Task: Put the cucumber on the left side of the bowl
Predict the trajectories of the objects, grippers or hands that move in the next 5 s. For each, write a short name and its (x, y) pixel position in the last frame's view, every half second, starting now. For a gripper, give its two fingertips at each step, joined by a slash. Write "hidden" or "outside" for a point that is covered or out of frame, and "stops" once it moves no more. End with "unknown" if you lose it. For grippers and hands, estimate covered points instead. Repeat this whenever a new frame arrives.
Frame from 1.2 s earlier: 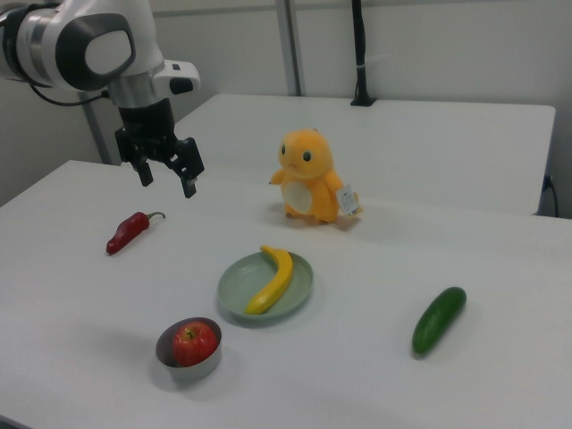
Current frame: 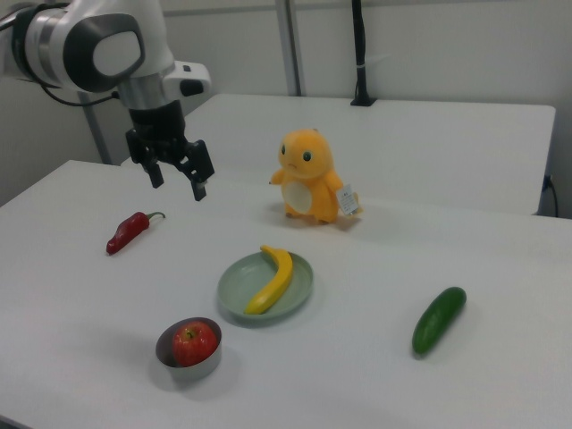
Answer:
green cucumber: (439, 320) (439, 320) (439, 320) (439, 320) (439, 320) (439, 320) (439, 319) (438, 314) (420, 284) (374, 242) (255, 239)
gripper: (199, 198)/(160, 187) (241, 211)/(202, 198) (299, 210)/(258, 196) (360, 231)/(320, 216) (419, 275)/(379, 259) (438, 301)/(398, 287) (448, 323)/(408, 310) (440, 327)/(420, 321) (444, 294)/(423, 288) (381, 247)/(361, 242) (270, 237)/(250, 233)

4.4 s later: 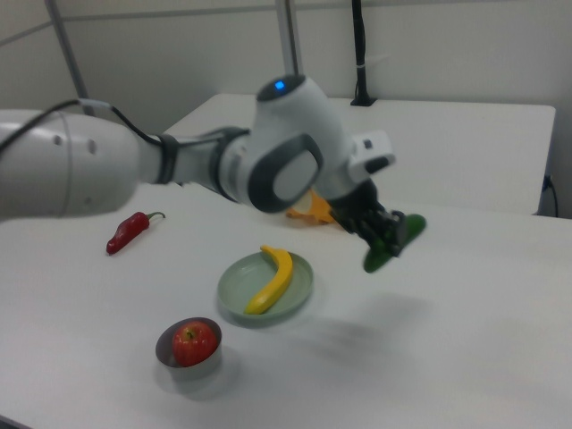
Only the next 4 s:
green cucumber: (394, 242) (276, 239) (196, 254) (165, 291) (146, 317) (150, 328) (155, 338) stops
gripper: (398, 253)/(378, 248) (292, 237)/(273, 233) (175, 256)/(155, 253) (128, 300)/(112, 296) (152, 327)/(137, 326) (155, 330)/(138, 330) (161, 316)/(132, 316) (159, 242)/(132, 238) (167, 188)/(139, 176)

